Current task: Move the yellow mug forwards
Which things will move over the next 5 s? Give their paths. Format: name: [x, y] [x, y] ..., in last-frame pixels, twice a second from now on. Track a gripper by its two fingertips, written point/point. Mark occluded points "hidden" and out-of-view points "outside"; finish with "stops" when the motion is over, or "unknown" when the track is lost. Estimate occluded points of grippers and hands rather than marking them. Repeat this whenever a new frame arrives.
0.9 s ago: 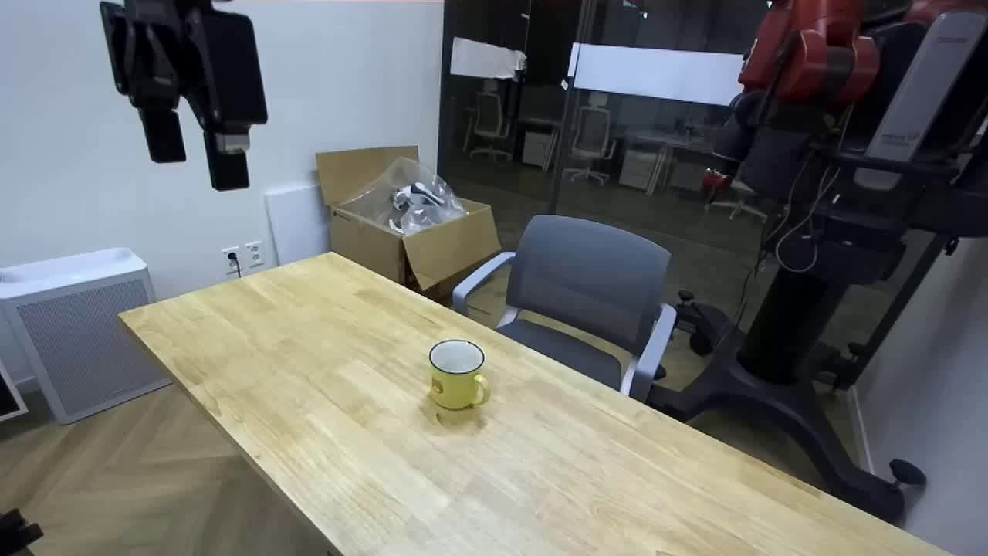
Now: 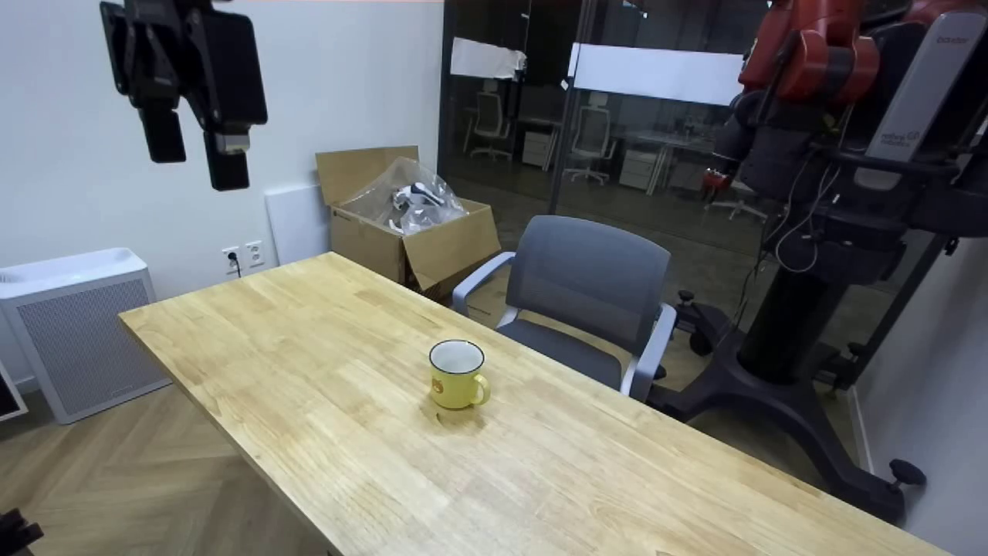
gripper: [234, 184]/[175, 159] [325, 175]/[257, 169] [447, 256]/[379, 249] [453, 268]/[385, 261] [471, 312]/[396, 311] [472, 318]/[398, 318] [474, 335]/[412, 339] [464, 334]/[408, 339] [464, 348]/[409, 354] [461, 360]/[411, 367] [452, 363]/[420, 369]

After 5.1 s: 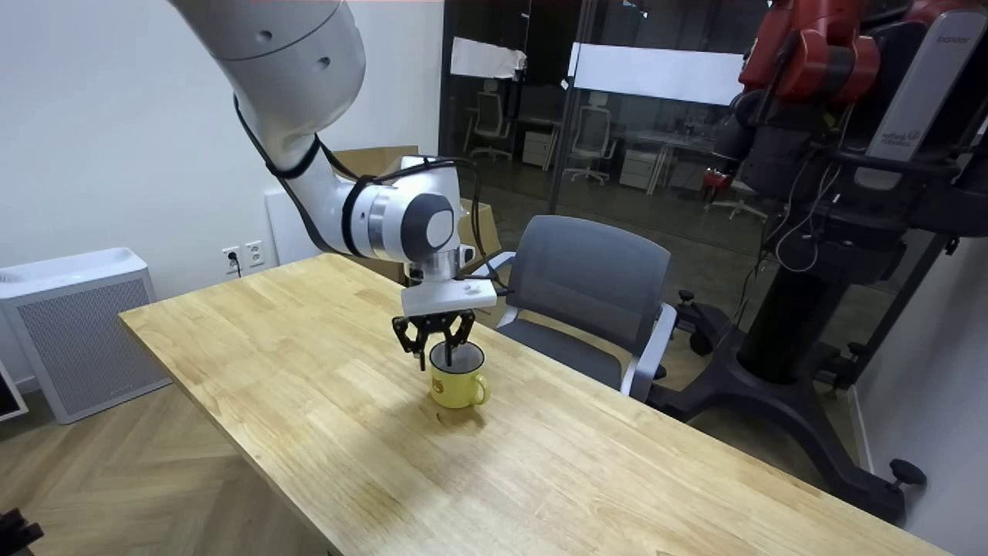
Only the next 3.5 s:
yellow mug: [459, 375] [456, 368] [458, 375] [462, 384] [462, 392] [440, 404] [418, 417] [400, 426]
gripper: [449, 363]/[423, 368] [435, 365]/[429, 366] [432, 365]/[427, 366] [439, 361]/[433, 361] [441, 384]/[436, 384] [399, 411]/[394, 410] [383, 410]/[374, 407] [392, 410]/[358, 396]

